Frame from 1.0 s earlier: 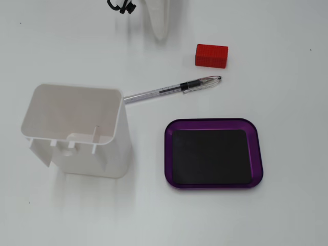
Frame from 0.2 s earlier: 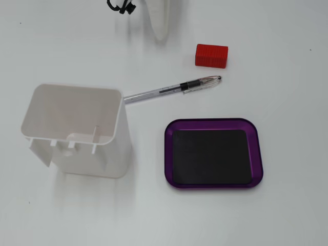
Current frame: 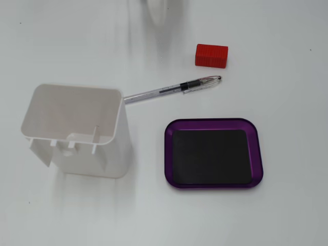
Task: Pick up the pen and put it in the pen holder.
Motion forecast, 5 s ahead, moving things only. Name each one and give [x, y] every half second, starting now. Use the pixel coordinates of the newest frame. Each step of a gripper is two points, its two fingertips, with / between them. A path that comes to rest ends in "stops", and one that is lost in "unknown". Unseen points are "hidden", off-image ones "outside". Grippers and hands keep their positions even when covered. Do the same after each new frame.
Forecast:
clear pen with black grip: [166, 91] [166, 91] [166, 91] [166, 91] [165, 88] [161, 61] hidden hidden [110, 118] [106, 117] [100, 115]
red block: [212, 56] [212, 56] [212, 56] [212, 56] [212, 56] [211, 42] stops
white robot gripper: [158, 24]/[159, 26] outside [188, 97]/[186, 84] [178, 108]/[174, 83] [172, 92]/[172, 84] [170, 66]/[170, 59] outside outside [101, 121]/[117, 118] [86, 105]/[106, 102] [67, 85]/[93, 82]

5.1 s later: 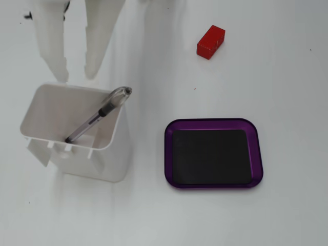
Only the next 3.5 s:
white robot gripper: [63, 81]/[90, 78] outside outside [151, 26]/[153, 27] [155, 40]/[156, 41] [156, 37]/[157, 38] stops

